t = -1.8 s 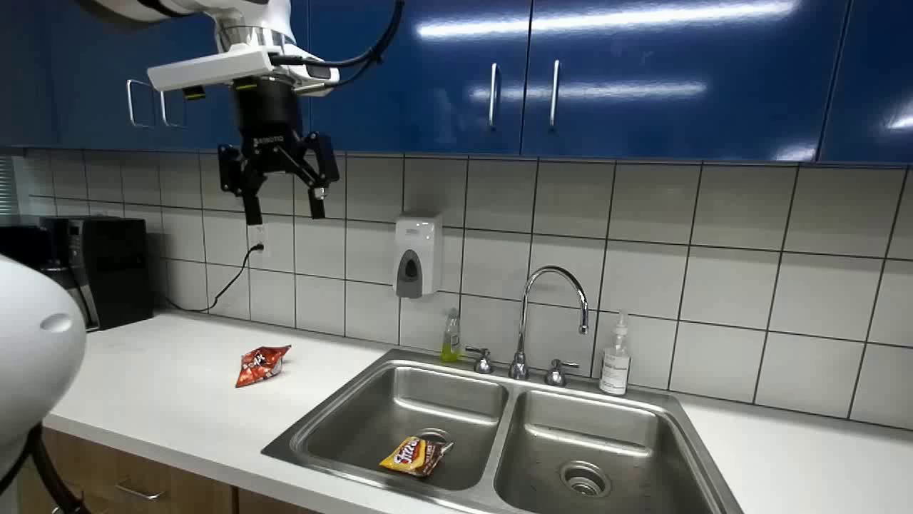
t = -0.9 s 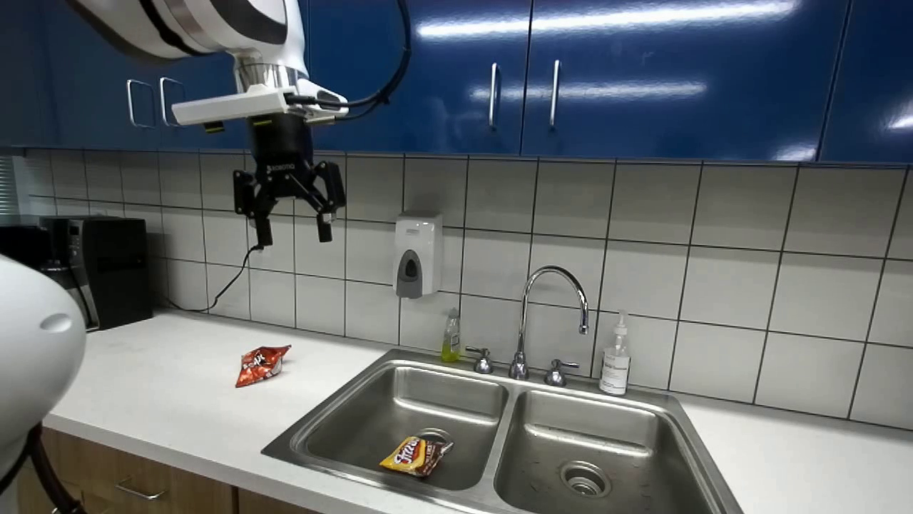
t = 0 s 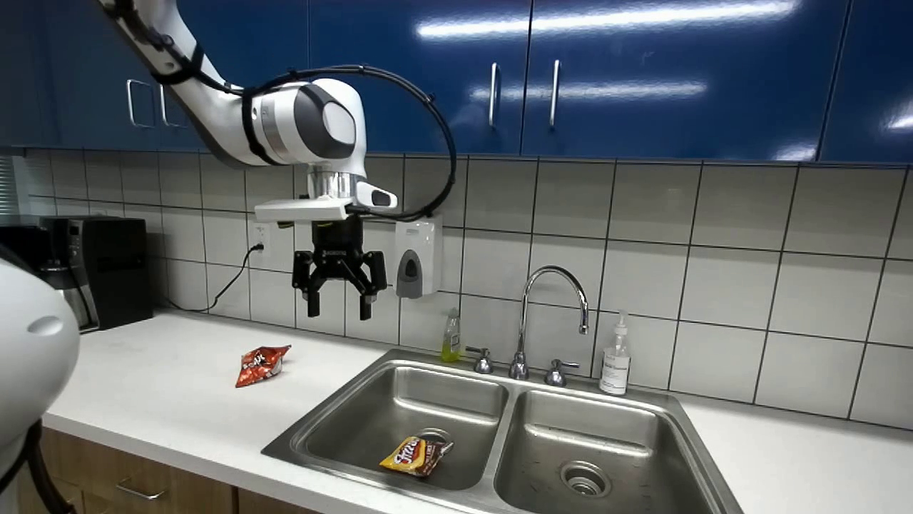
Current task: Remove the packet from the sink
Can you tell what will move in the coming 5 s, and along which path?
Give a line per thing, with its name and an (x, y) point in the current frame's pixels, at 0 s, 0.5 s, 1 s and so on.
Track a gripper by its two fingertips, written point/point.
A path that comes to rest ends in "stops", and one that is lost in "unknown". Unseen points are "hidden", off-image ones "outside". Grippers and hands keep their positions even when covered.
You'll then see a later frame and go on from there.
gripper: (365, 318)/(316, 316) (384, 354)/(337, 350) (392, 387)/(347, 381) (411, 395)/(370, 390) (426, 407)/(389, 402) (439, 426)/(403, 422) (436, 444)/(401, 439) (434, 458)/(400, 453) (434, 453)/(401, 449) (434, 455)/(402, 451) (431, 460)/(413, 458)

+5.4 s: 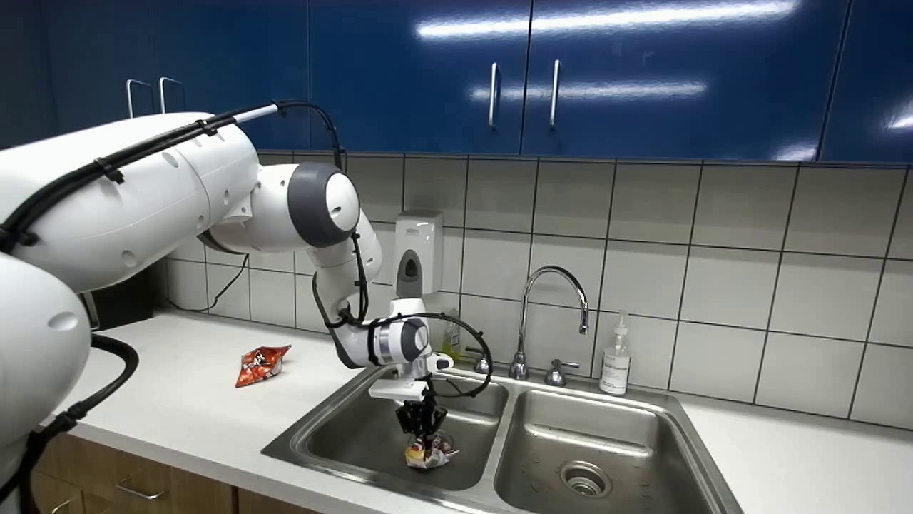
yellow Fritos chip packet: (429, 451) (431, 444) (432, 438) (429, 420) (425, 400) (398, 396) (345, 389) (289, 390) (255, 393) (243, 395) (242, 400)
gripper: (429, 450)/(424, 449) (429, 448)/(427, 448) (431, 438)/(429, 438) (432, 413)/(430, 413) (426, 400)/(424, 400) (401, 395)/(398, 395) (345, 385)/(343, 385) (291, 386)/(288, 386) (256, 388)/(253, 388) (245, 390)/(241, 391) (245, 397)/(242, 397)

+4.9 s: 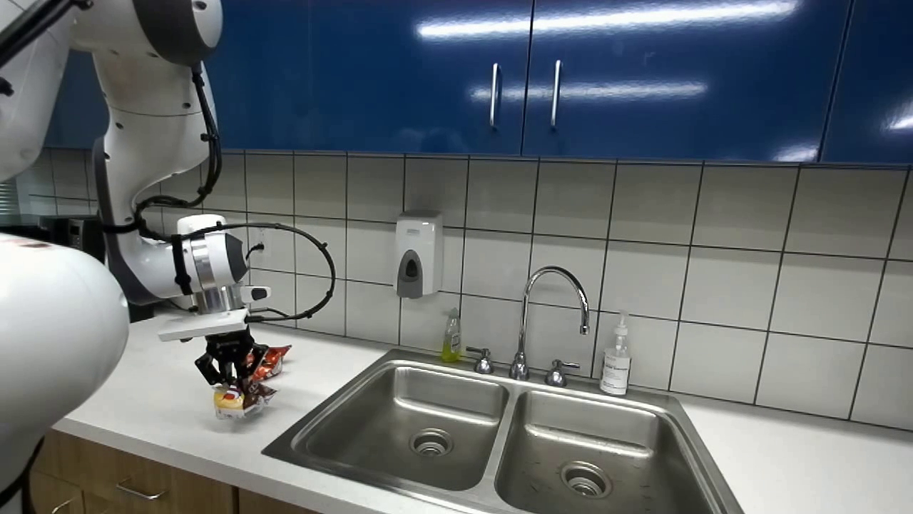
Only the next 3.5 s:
gripper: (244, 395)/(241, 396) (246, 402)/(243, 403) (244, 405)/(241, 405) (252, 402)/(230, 407) (261, 384)/(217, 394) (259, 375)/(214, 384) (275, 363)/(231, 367) (287, 360)/(243, 363)

